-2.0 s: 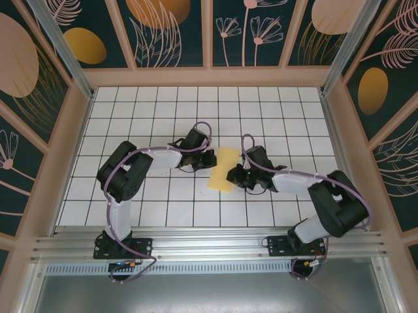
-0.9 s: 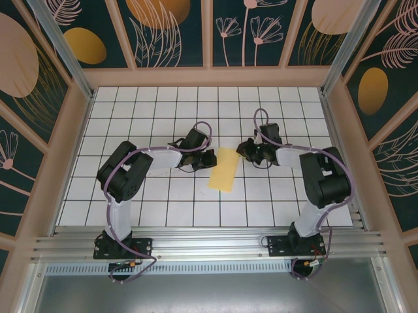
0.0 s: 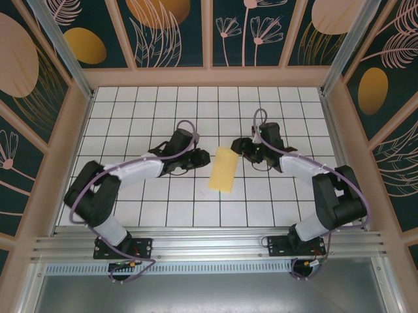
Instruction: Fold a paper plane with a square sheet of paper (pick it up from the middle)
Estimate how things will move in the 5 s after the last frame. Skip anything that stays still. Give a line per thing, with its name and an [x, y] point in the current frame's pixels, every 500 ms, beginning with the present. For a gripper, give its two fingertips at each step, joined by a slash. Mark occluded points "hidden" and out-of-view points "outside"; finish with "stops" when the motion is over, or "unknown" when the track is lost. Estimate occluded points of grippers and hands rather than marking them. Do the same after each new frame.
robot's left gripper: [204, 161]/[209, 160] [181, 167]/[188, 166] [169, 168]/[176, 165] [170, 173]/[180, 169] [180, 171]/[189, 166] [188, 169]/[196, 164] [202, 170]/[210, 165] [207, 174]/[214, 169] [209, 173]/[216, 169] stops
robot's right gripper: [232, 147]/[239, 151] [237, 165]/[247, 169] [235, 167]/[245, 172] [229, 167]/[238, 171] [227, 160]/[236, 165] stops

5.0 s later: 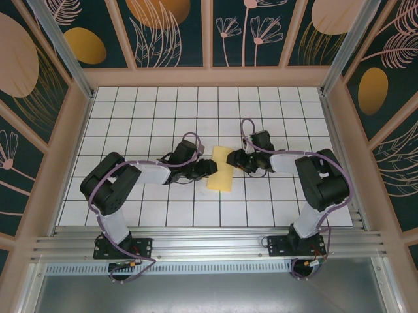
robot's left gripper: [211, 173]/[217, 170] [214, 170]/[220, 167] [216, 169]/[222, 166] [216, 167]/[222, 163] [216, 165]/[221, 161] [217, 164]/[222, 161] [218, 163]/[223, 159] [218, 163]/[223, 159] [217, 164]/[223, 160] [214, 164]/[220, 159] [204, 159]/[212, 153]
robot's right gripper: [227, 162]/[234, 165] [227, 160]/[235, 164] [239, 157]/[248, 161] [246, 160]/[255, 162] [235, 173]/[246, 171] [224, 187]/[235, 180] [213, 192]/[224, 181] [210, 187]/[220, 177] [214, 179]/[215, 178] [219, 175]/[219, 175] [221, 172]/[221, 172]

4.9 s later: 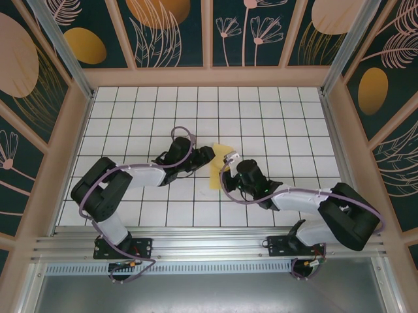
robot's left gripper: [206, 159]/[214, 154] [200, 161]/[209, 156] [200, 163]/[206, 160] [208, 179]/[210, 178] [215, 180]/[218, 179] [220, 184]/[222, 184] stops
robot's right gripper: [221, 172]/[221, 172] [218, 174]/[218, 174] [218, 171]/[218, 171] [227, 174]/[227, 174] [228, 175]/[228, 175] [229, 175]/[229, 175] [234, 172]/[234, 172] stops

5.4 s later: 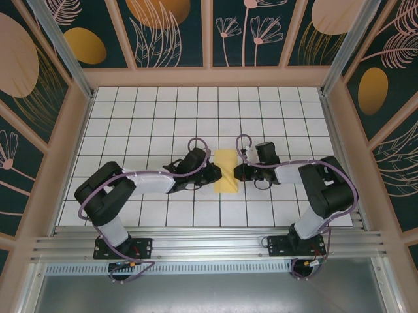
robot's left gripper: [218, 175]/[221, 174] [217, 181]/[219, 181] [218, 182]/[219, 181] [217, 179]/[219, 178] [221, 169]/[224, 168] [227, 168]/[229, 167] stops
robot's right gripper: [233, 173]/[234, 173] [232, 172]/[233, 172] [232, 173]/[232, 173] [232, 172]/[233, 172] [233, 172]/[233, 172] [233, 172]/[233, 172] [233, 172]/[233, 172] [232, 172]/[236, 172] [234, 173]/[234, 173] [231, 182]/[231, 182] [235, 184]/[235, 184]

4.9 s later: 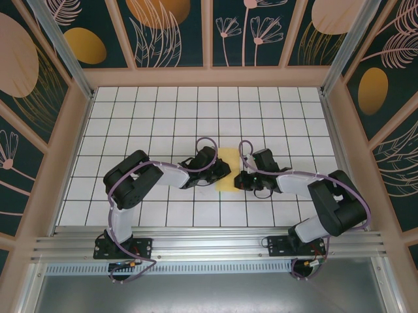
robot's left gripper: [228, 172]/[229, 170] [229, 172]/[230, 171] [229, 172]/[230, 171] [229, 172]/[230, 171] [229, 172]/[231, 171] [229, 171]/[233, 169] [236, 171]/[240, 169] [232, 173]/[236, 171] [227, 171]/[230, 170] [220, 167]/[223, 165] [202, 157]/[206, 155]

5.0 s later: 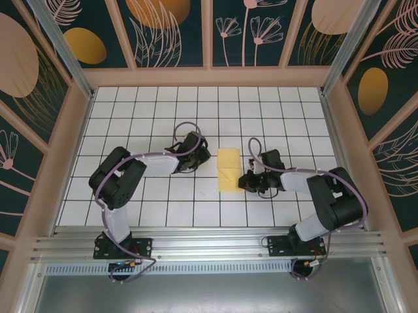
robot's left gripper: [202, 157]/[206, 154] [222, 152]/[225, 150] [229, 163]/[232, 162] [227, 168]/[231, 166] [226, 170]/[229, 169] stops
robot's right gripper: [238, 185]/[238, 186] [231, 183]/[231, 183] [231, 179]/[231, 180] [232, 180]/[232, 180] [231, 177]/[231, 177] [228, 179]/[229, 180] [231, 180]/[232, 181] [236, 184]/[237, 185] [240, 187]/[241, 188] [239, 177]/[240, 178] [233, 180]/[234, 181]

